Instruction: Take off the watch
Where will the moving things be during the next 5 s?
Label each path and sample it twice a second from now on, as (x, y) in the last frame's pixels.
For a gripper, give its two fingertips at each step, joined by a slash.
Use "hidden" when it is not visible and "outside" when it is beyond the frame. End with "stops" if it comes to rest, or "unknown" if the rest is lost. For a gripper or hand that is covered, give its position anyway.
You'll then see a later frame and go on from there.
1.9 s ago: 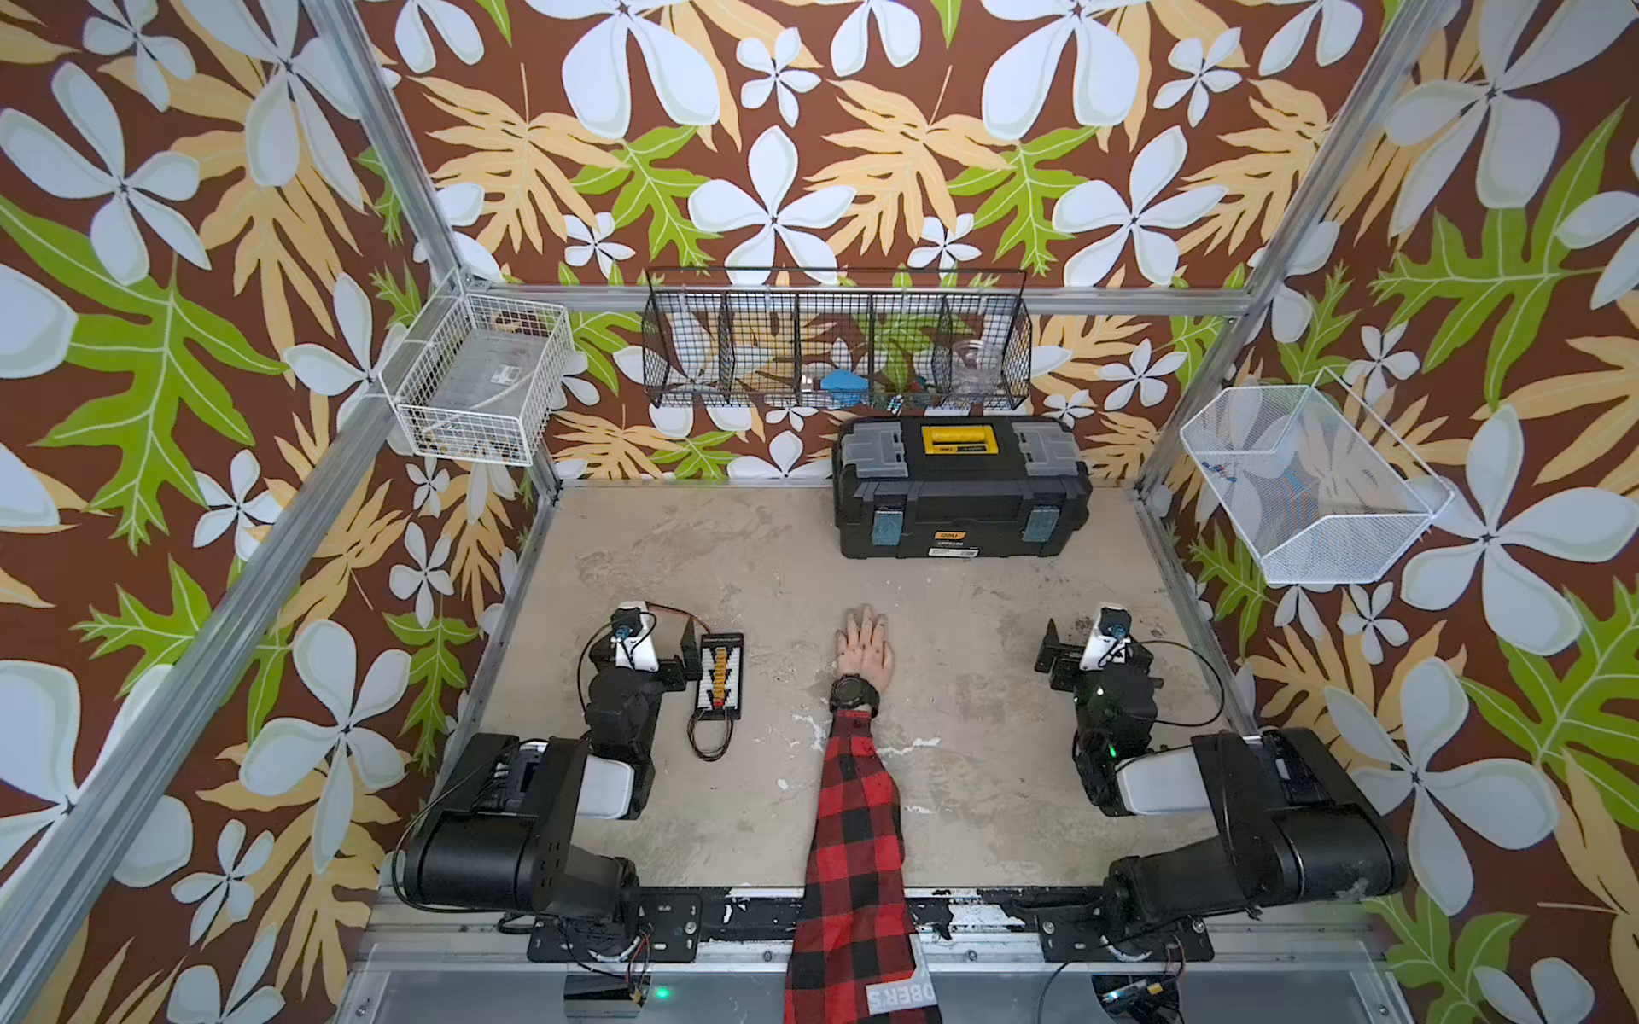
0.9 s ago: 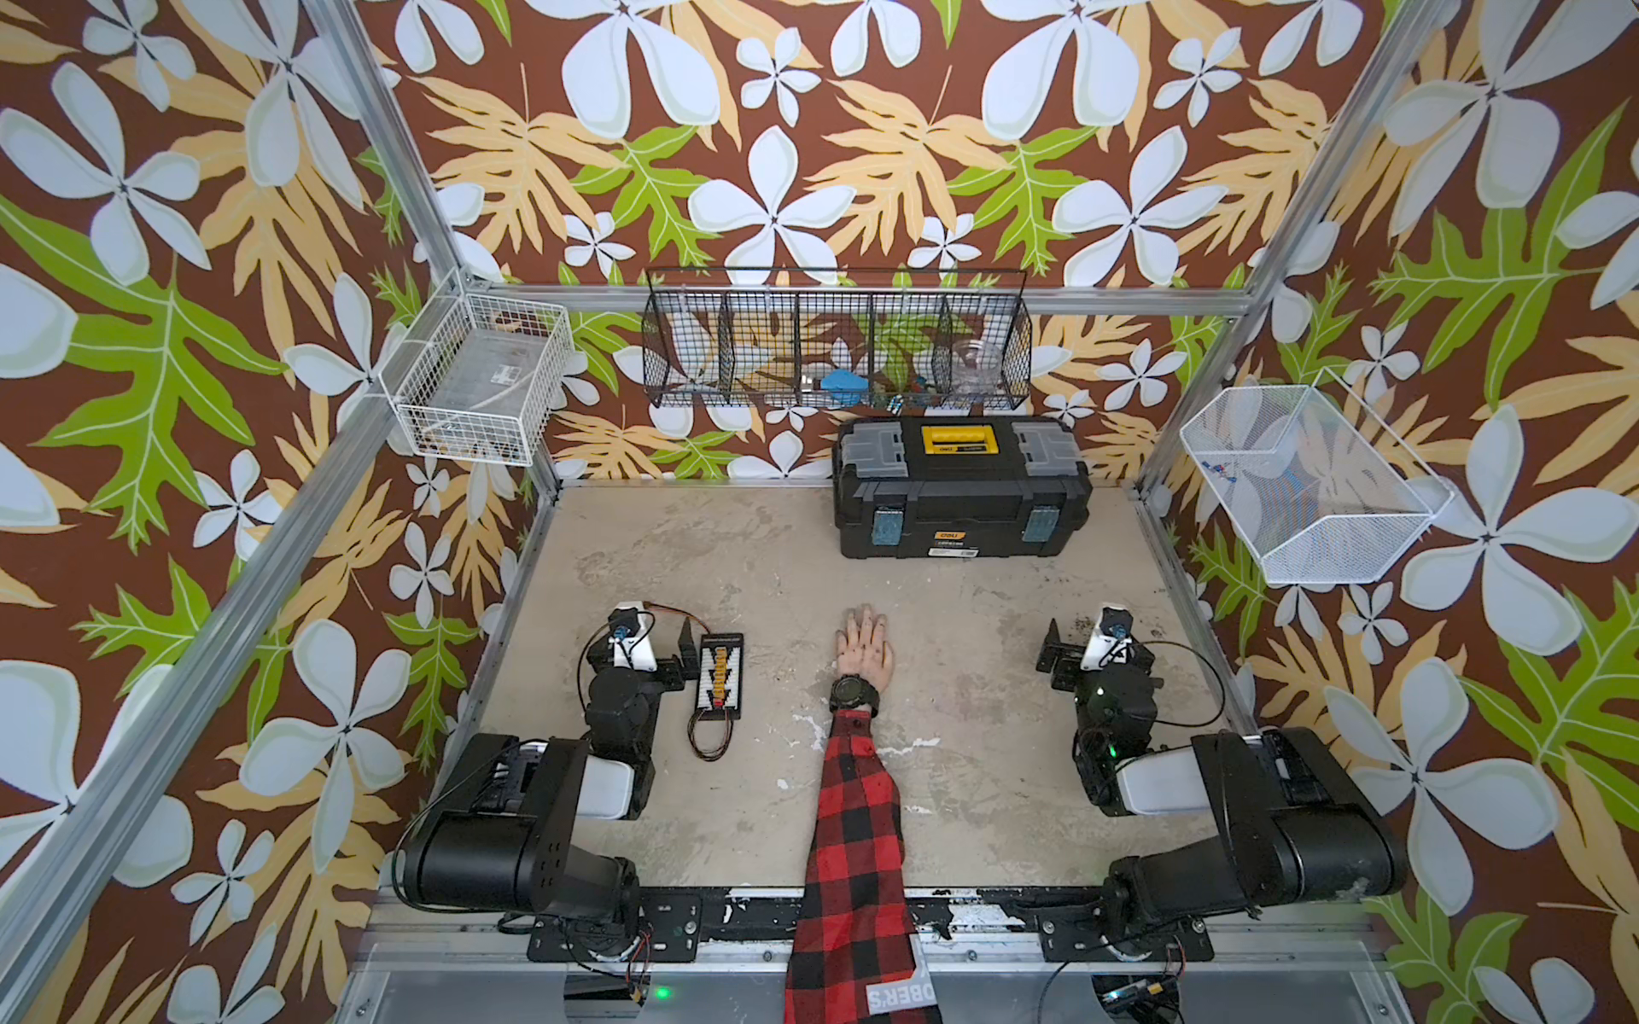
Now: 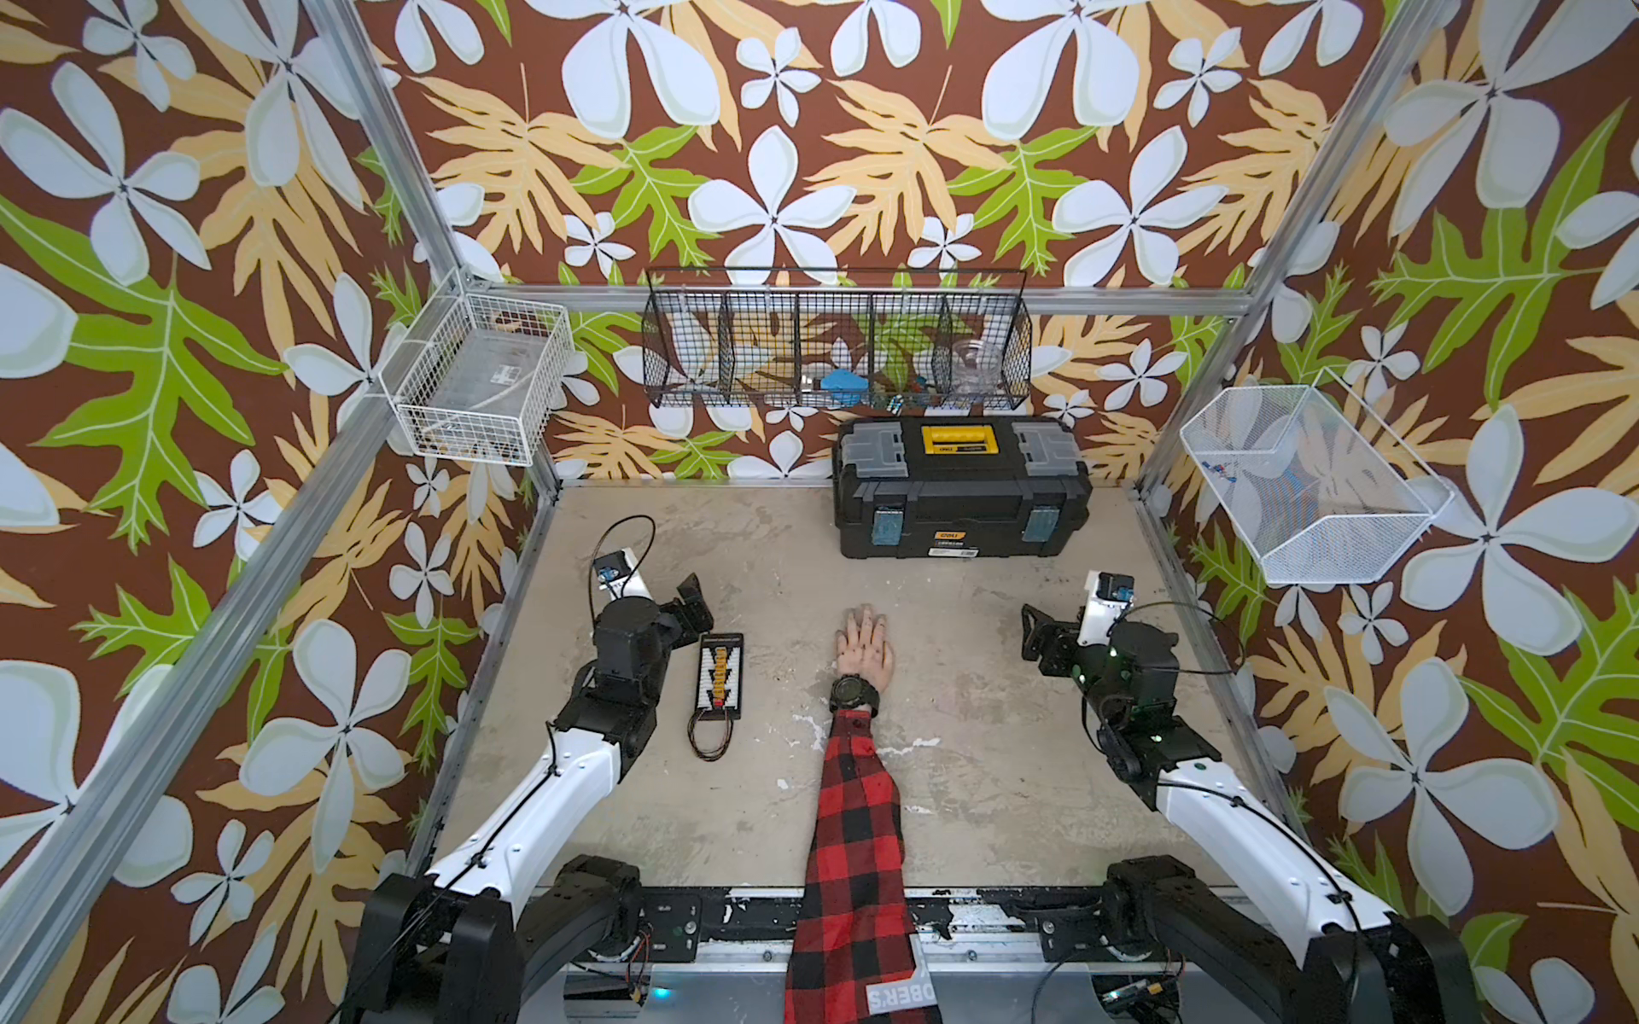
robot's left gripper: (640, 598)/(695, 579) (731, 652)/(781, 639) (790, 682)/(840, 673) (817, 701)/(871, 694) (834, 724)/(883, 721) (836, 735)/(877, 734) stops
robot's right gripper: (1025, 609)/(1077, 614) (974, 649)/(1014, 649) (947, 674)/(980, 674) (947, 681)/(983, 681) (950, 689)/(986, 689) (945, 693)/(980, 695) (929, 702)/(964, 702) (921, 696)/(953, 698) (907, 683)/(932, 690) (878, 674)/(896, 687) (858, 660)/(869, 675)

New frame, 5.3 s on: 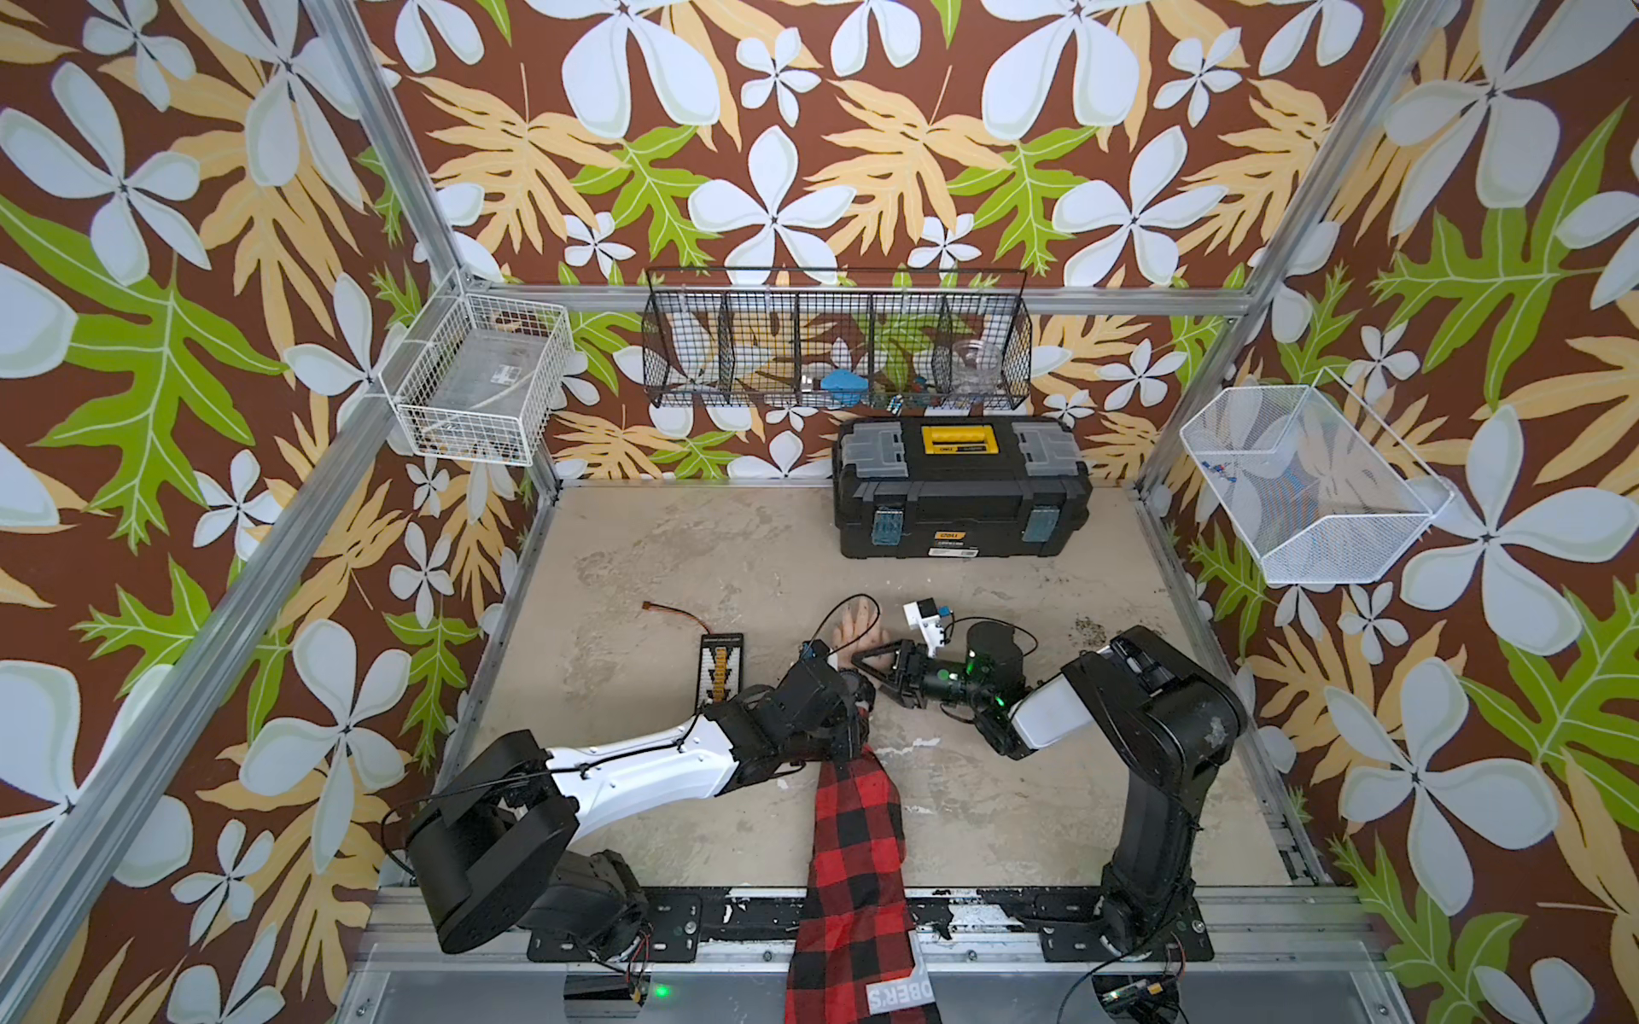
black wristwatch: (853, 694) (853, 694) (854, 695) (861, 700) (880, 701) (899, 705) stops
mannequin arm in red plaid sleeve: (858, 837) (858, 837) (859, 837) (865, 837) (886, 837) (909, 838) stops
robot's left gripper: (841, 731)/(868, 730) (842, 731)/(869, 730) (841, 732)/(869, 731) (827, 715)/(868, 712) (788, 686)/(828, 682) (761, 674)/(803, 673) (752, 680)/(795, 681) (764, 681)/(806, 679) (812, 662)/(855, 653) (859, 664)/(900, 650) (877, 669)/(910, 659)
robot's right gripper: (853, 659)/(860, 674) (849, 658)/(854, 672) (850, 661)/(853, 669) (855, 671)/(862, 677) (877, 670)/(889, 672) (898, 668)/(914, 666) (888, 681)/(909, 674) (872, 665)/(915, 654) (928, 635)/(971, 635) (957, 644)/(1000, 646) (960, 648)/(1002, 650)

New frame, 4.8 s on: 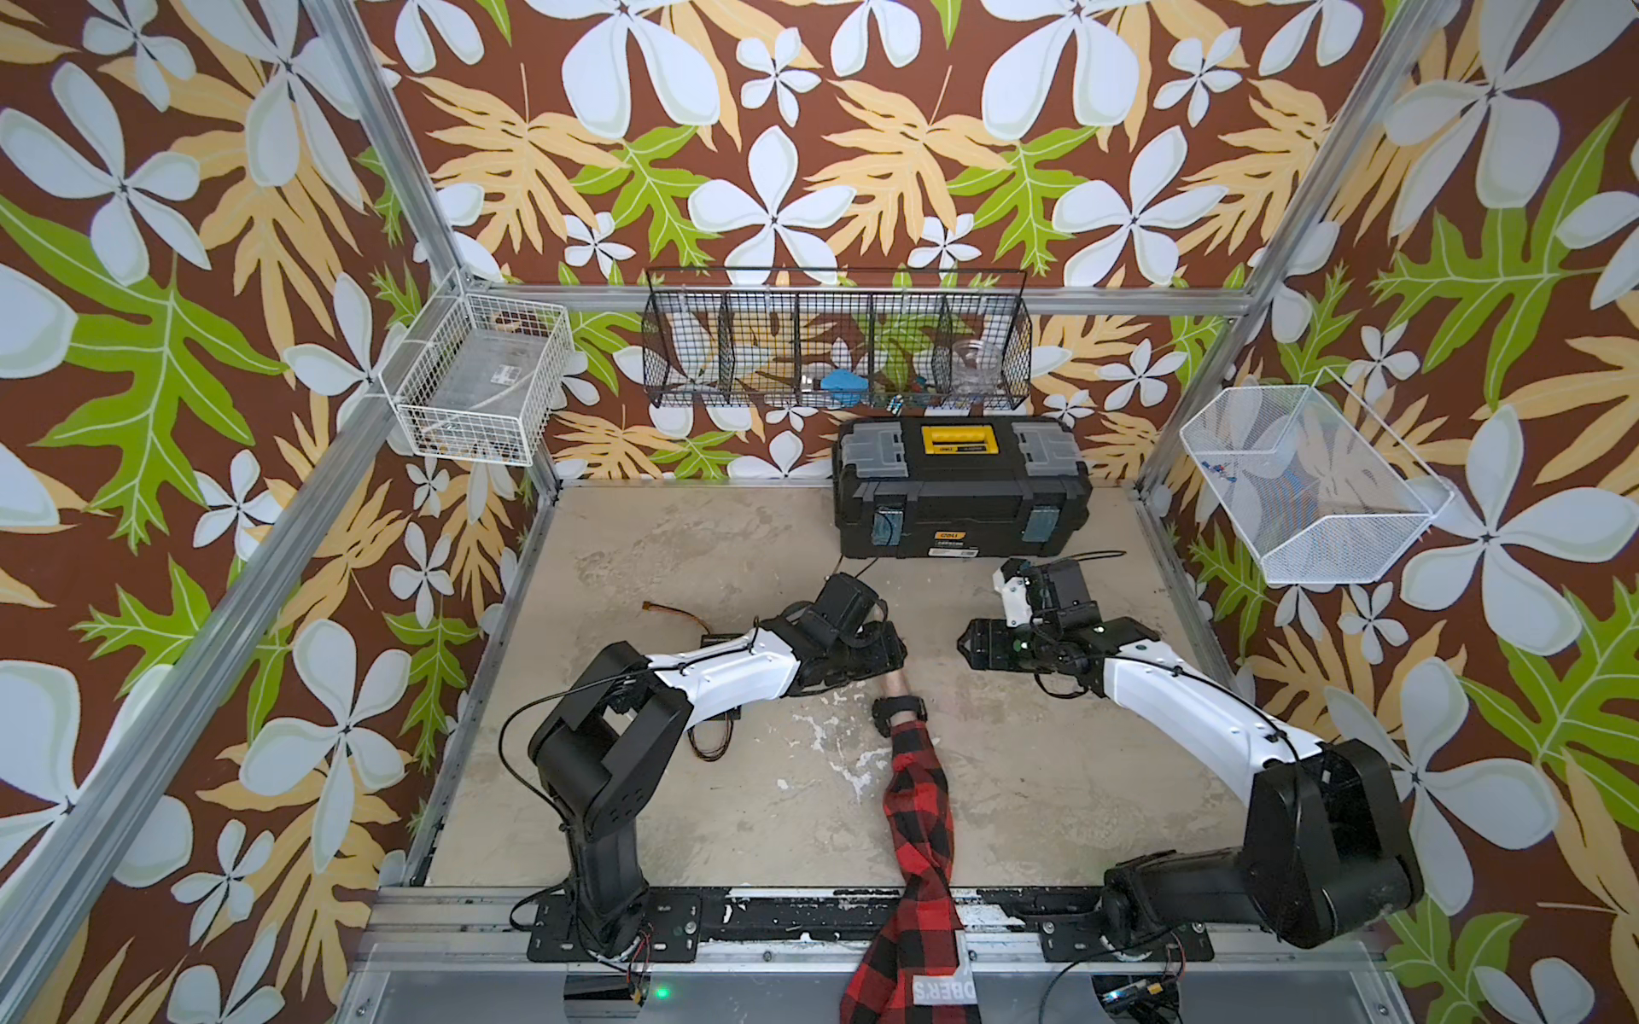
robot's left gripper: (870, 664)/(907, 652) (883, 671)/(909, 663) (892, 663)/(905, 659) (888, 672)/(900, 669) (877, 671)/(902, 666) (870, 656)/(896, 652) (859, 683)/(881, 680) (855, 699)/(876, 695) (857, 699)/(877, 695) (868, 702)/(884, 699) (871, 700)/(887, 697)
robot's right gripper: (960, 645)/(1001, 647) (961, 652)/(1002, 654) (961, 651)/(1002, 653) (960, 650)/(1000, 652) (952, 662)/(990, 665) (936, 686)/(966, 688) (921, 704)/(945, 705) (907, 716)/(929, 717) stops

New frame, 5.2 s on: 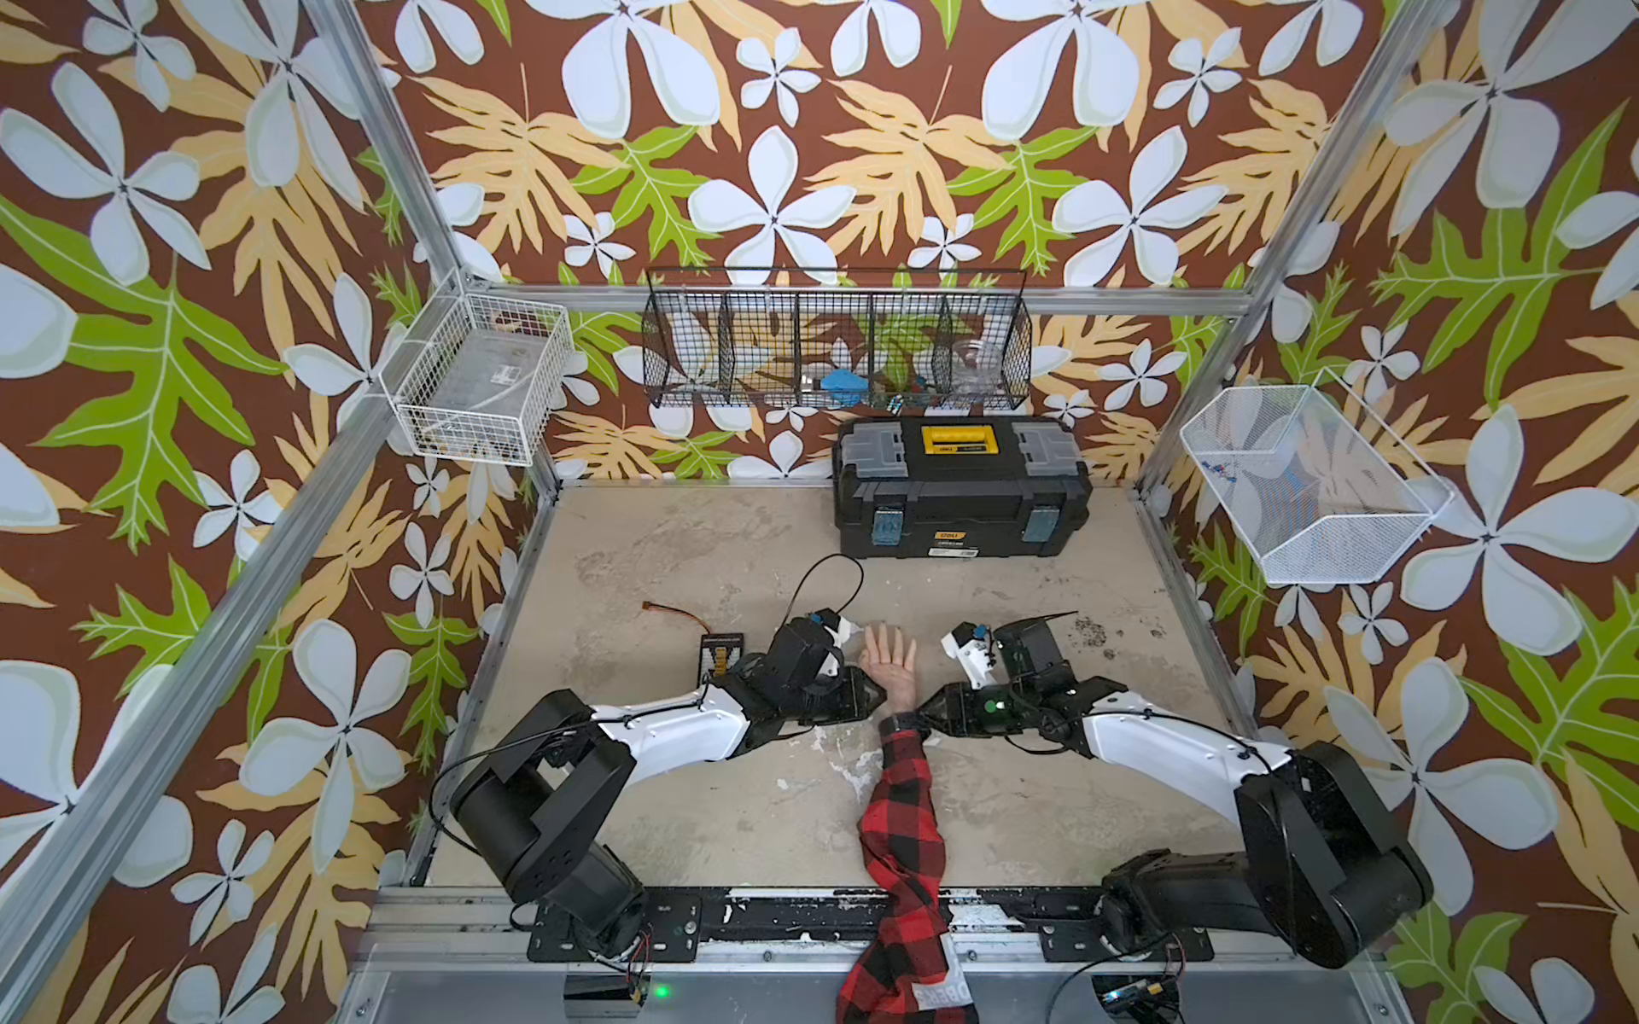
robot's left gripper: (871, 699)/(886, 696) (868, 700)/(883, 697) (869, 703)/(884, 701) (867, 706)/(883, 704) (865, 712)/(881, 710) (865, 716)/(880, 714) (865, 717)/(880, 715) (864, 699)/(885, 700) (885, 678)/(910, 693) (896, 695)/(913, 721) (900, 705)/(911, 730)
robot's right gripper: (916, 717)/(930, 718) (921, 720)/(928, 721) (925, 722)/(926, 722) (918, 723)/(932, 725) (911, 721)/(925, 724) (913, 726)/(923, 729) (912, 725)/(916, 727) (912, 724)/(916, 726) (930, 712)/(937, 716) (956, 708)/(965, 712) (958, 711)/(965, 714)

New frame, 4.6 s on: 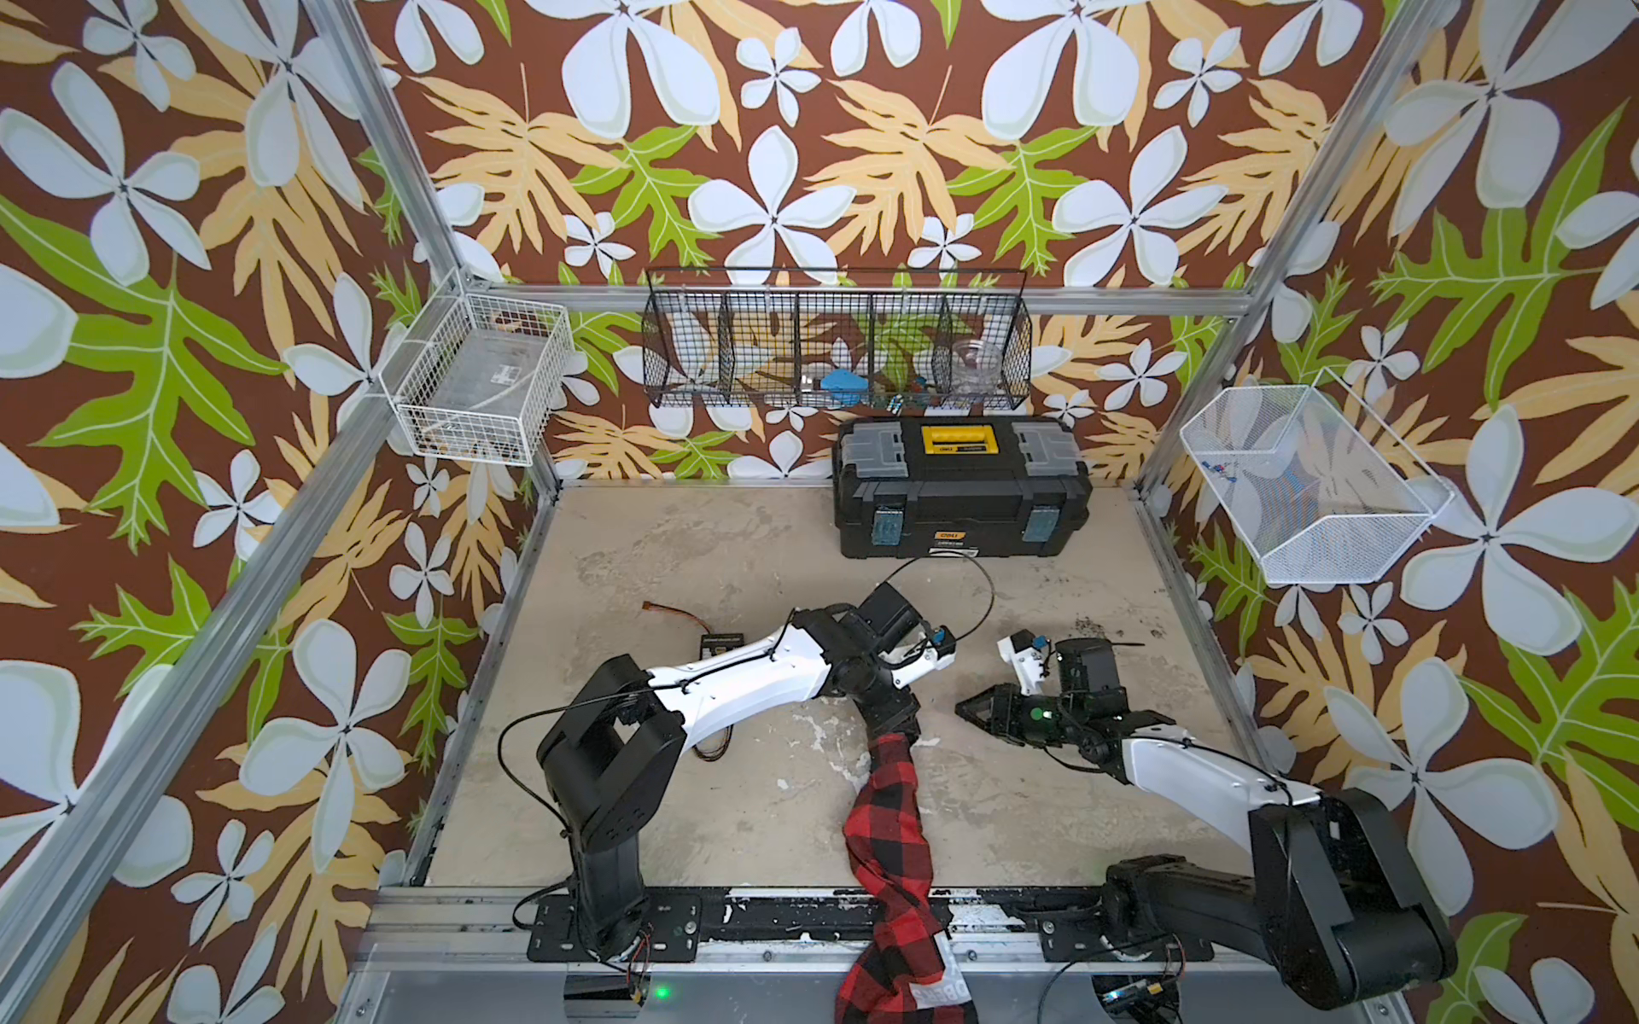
robot's right gripper: (956, 710)/(965, 714) (958, 711)/(965, 714) (958, 711)/(964, 714) (959, 713)/(963, 715) (957, 717)/(958, 717) (950, 721)/(951, 722) (948, 721)/(952, 723) (922, 722)/(938, 727) (914, 724)/(933, 729) (924, 714)/(943, 719) (976, 688)/(995, 698)

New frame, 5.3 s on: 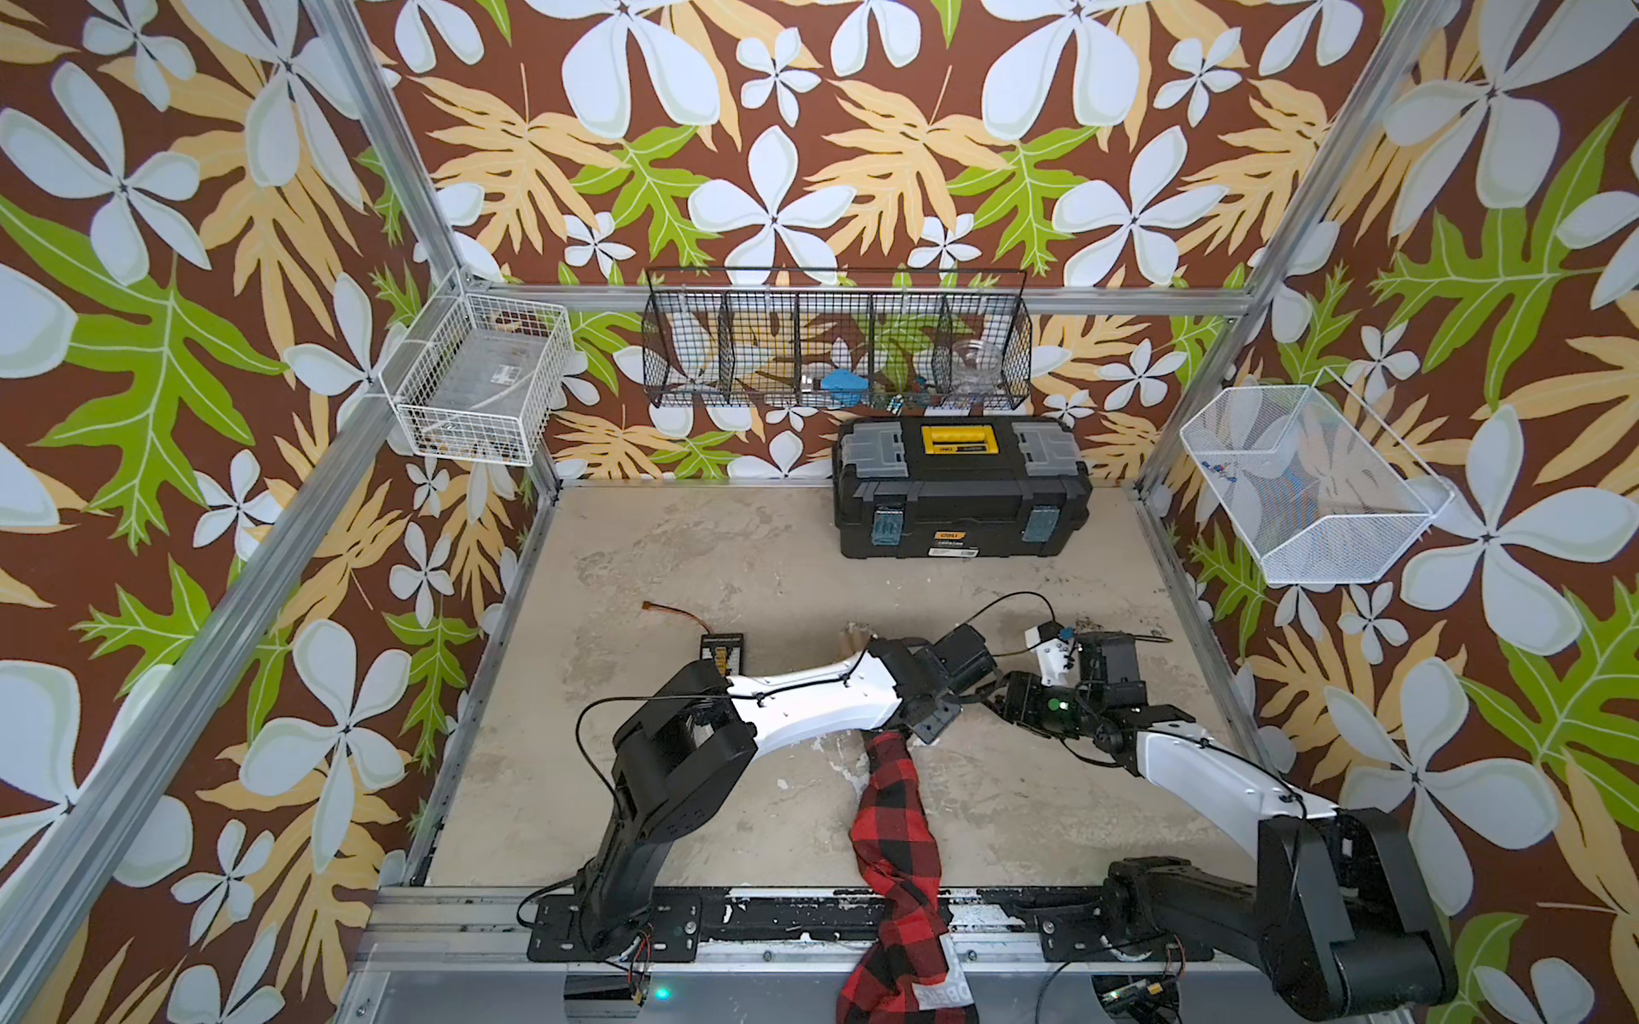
black wristwatch: (884, 727) (881, 727) (881, 730) (883, 731) (888, 731) (876, 727) (863, 727) (857, 727) (853, 729) (847, 732) (837, 734)
robot's left gripper: (903, 683)/(934, 714) (888, 673)/(917, 700) (889, 682)/(909, 699) (893, 694)/(905, 703) (897, 694)/(898, 695) (873, 690)/(874, 691) (858, 698)/(859, 699) (850, 702)/(852, 703) (851, 702)/(852, 702) (843, 705)/(845, 706) (819, 716)/(821, 717)
robot's right gripper: (976, 693)/(996, 703) (975, 697)/(994, 706) (973, 698)/(991, 707) (971, 698)/(990, 707) (971, 698)/(989, 707) (946, 702)/(964, 709) (918, 701)/(928, 703) (877, 708)/(882, 708) (849, 723)/(853, 723) stops

